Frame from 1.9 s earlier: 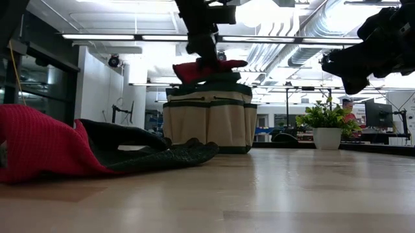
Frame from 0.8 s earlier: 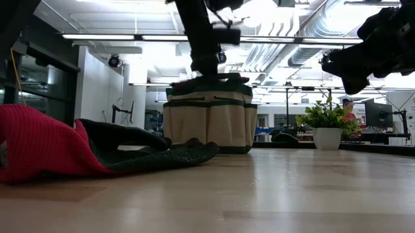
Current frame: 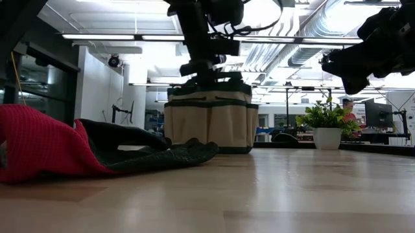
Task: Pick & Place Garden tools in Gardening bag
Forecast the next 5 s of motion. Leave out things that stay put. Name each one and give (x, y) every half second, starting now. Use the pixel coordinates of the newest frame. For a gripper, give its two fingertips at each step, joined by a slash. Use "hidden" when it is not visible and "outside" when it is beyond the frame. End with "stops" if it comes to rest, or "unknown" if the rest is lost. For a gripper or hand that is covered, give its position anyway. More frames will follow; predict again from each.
robot's left gripper: (217, 101)/(217, 101) (215, 114)/(215, 114) (211, 118)/(211, 118) (211, 118)/(211, 118) (207, 118)/(214, 118) (206, 108)/(217, 108) (202, 98)/(212, 98) (203, 94)/(214, 94) (202, 85)/(212, 85) (207, 84)/(209, 84) (221, 97)/(221, 97)

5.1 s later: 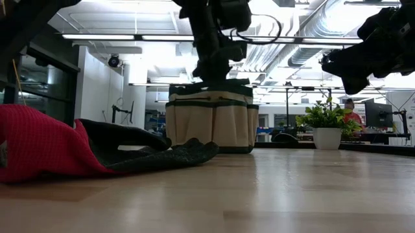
robot's left gripper: (222, 101)/(222, 101) (222, 111)/(222, 111) (219, 89)/(219, 89) (222, 80)/(222, 80) (217, 100)/(217, 100) (213, 114)/(213, 114) (214, 102)/(214, 102) (208, 90)/(208, 90) (195, 72)/(195, 72) (181, 53)/(181, 53) (150, 55)/(150, 55)

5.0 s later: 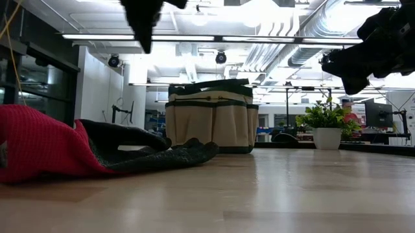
red and black glove: (91, 146) (91, 146) (91, 146) (91, 146) (91, 146) (102, 148) (122, 148) (133, 144) (125, 124) (128, 70) (135, 53)
robot's left gripper: (150, 55)/(150, 55) (107, 76)/(107, 72) (124, 99)/(133, 84) (118, 121)/(134, 104) (112, 145)/(130, 130) (109, 160)/(128, 141) (127, 153)/(137, 140) (143, 145)/(144, 144) (136, 116)/(136, 116) (141, 60)/(141, 60) (144, 39)/(144, 39)

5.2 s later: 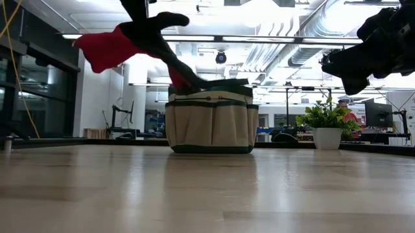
red and black glove: (139, 49) (132, 37) (135, 34) (150, 43) (175, 53) (199, 63) (211, 71) (213, 80) (212, 85) (212, 93) hidden
robot's left gripper: (146, 36)/(146, 36) (131, 12)/(131, 12) (142, 20)/(142, 20) (150, 28)/(150, 28) (168, 37)/(168, 37) (194, 49)/(194, 49) (208, 59)/(208, 59) (204, 72)/(204, 72) (200, 82)/(200, 82) (202, 102)/(202, 102) (200, 120)/(200, 120)

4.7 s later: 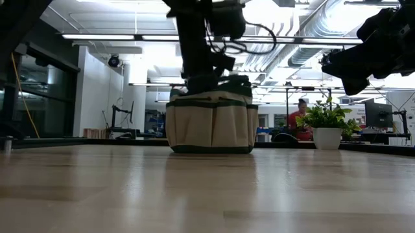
robot's left gripper: (201, 110)/(201, 110) (200, 121)/(200, 121) (198, 101)/(199, 104) (193, 78)/(196, 81) (206, 71)/(209, 74) (209, 75)/(209, 76) (212, 82)/(212, 86) (209, 81)/(212, 89) (217, 75)/(223, 80) (223, 80)/(230, 79) (226, 82)/(230, 82)

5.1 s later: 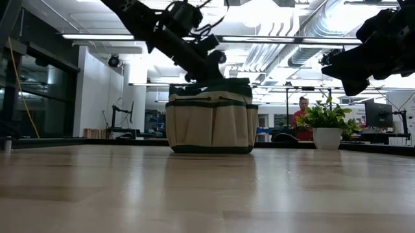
beige and green gardening bag: (211, 118) (211, 118) (208, 116) (204, 115) stops
robot's left gripper: (226, 86)/(230, 86) (228, 92)/(228, 92) (217, 90)/(217, 90) (208, 96)/(208, 96) (206, 115)/(206, 115) (201, 131)/(201, 131) (198, 140)/(198, 140) (204, 125)/(204, 125) (203, 117)/(210, 115) (199, 98)/(209, 93) (209, 90)/(221, 81)

